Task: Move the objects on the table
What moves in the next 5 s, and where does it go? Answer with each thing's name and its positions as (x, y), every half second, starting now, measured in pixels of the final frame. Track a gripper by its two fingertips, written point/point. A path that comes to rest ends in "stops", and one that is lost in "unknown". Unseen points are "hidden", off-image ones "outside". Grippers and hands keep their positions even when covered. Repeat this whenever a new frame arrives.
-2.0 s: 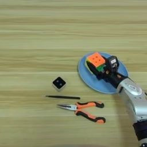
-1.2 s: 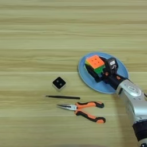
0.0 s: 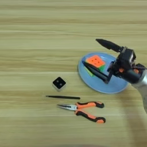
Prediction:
orange and black pliers: (85, 110) (85, 110) (85, 110) (85, 110) (85, 110) (85, 110) (85, 110) (85, 110) (84, 111) (84, 110) (84, 103)
small black and silver cube: (59, 84) (59, 84) (59, 84) (59, 84) (59, 84) (59, 84) (59, 84) (59, 84) (59, 84) (59, 83) (59, 80)
black robot gripper: (82, 61)/(96, 39) (86, 93)/(92, 65) (88, 112)/(91, 84) (92, 124)/(92, 94) (93, 125)/(92, 97) (93, 125)/(93, 97) (93, 125)/(92, 97) (95, 127)/(93, 99) (96, 129)/(94, 101) (95, 127)/(94, 103) (94, 118)/(93, 96)

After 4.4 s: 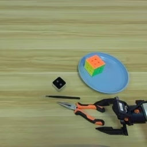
orange and black pliers: (84, 112) (84, 104) (84, 97) (84, 91) (86, 94) (89, 96) (91, 97) (94, 94) (94, 94) (94, 95) (94, 95)
small black and silver cube: (59, 84) (59, 81) (59, 78) (59, 76) stops
black robot gripper: (96, 128)/(94, 104) (94, 120)/(93, 97) (93, 111)/(93, 91) (92, 104)/(93, 86) (94, 107)/(96, 90) (96, 110)/(99, 93) (99, 111)/(102, 95) (102, 109)/(106, 92) (104, 116)/(107, 94) (107, 122)/(109, 96) (106, 116)/(106, 88)

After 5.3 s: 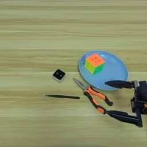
black tweezers: (62, 96) (62, 96) (62, 96) (62, 96) (62, 96) (62, 96) (62, 96) (62, 96) (63, 94) (65, 86) (73, 72)
black robot gripper: (106, 112)/(105, 83) (92, 110)/(92, 83) (78, 109)/(80, 83) (64, 108)/(68, 84) (61, 106)/(64, 87) (58, 104)/(60, 90) (58, 100)/(59, 93) (58, 97)/(59, 94) (59, 95)/(60, 92) (61, 86)/(62, 84) (70, 71)/(70, 69)

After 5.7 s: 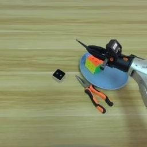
black tweezers: (90, 50) (99, 50) (106, 50) (109, 59) (109, 63) (108, 64) stops
black robot gripper: (86, 48)/(88, 46) (95, 48)/(97, 46) (103, 49)/(105, 47) (106, 58)/(108, 56) (106, 62)/(108, 58) (105, 64)/(109, 59) (102, 56)/(111, 47) (100, 49)/(114, 36) (89, 51)/(104, 36) (73, 60)/(86, 43) (63, 65)/(75, 48)

